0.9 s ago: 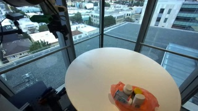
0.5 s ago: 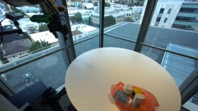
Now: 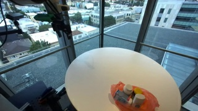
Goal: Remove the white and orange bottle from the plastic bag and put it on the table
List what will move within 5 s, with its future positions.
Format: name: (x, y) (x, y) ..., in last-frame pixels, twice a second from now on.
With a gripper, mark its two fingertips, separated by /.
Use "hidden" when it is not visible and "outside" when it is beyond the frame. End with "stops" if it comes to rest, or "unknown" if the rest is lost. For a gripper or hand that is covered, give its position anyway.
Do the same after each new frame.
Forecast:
robot gripper: (60, 37)/(70, 38) (73, 36)/(81, 39) (86, 40)/(94, 44) (95, 44)/(104, 48) (100, 47)/(107, 51) (103, 50)/(111, 56) (115, 57)/(122, 65) (127, 65)/(130, 74) (130, 70)/(133, 80) (130, 75)/(132, 85) (129, 80)/(131, 89)

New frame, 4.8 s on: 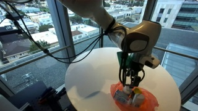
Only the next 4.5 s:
white and orange bottle: (127, 90) (127, 90) (127, 90) (127, 90) (126, 85) (124, 71) (114, 63) (107, 63) (102, 70) (103, 71)
robot gripper: (129, 79)/(131, 88) (129, 81)/(130, 89) (128, 84)/(130, 90) (128, 86)/(129, 90) (127, 80)/(128, 84) (124, 65)/(126, 69) (114, 57)/(116, 60) (107, 58)/(109, 61) (102, 64)/(104, 67) (101, 64)/(106, 70)

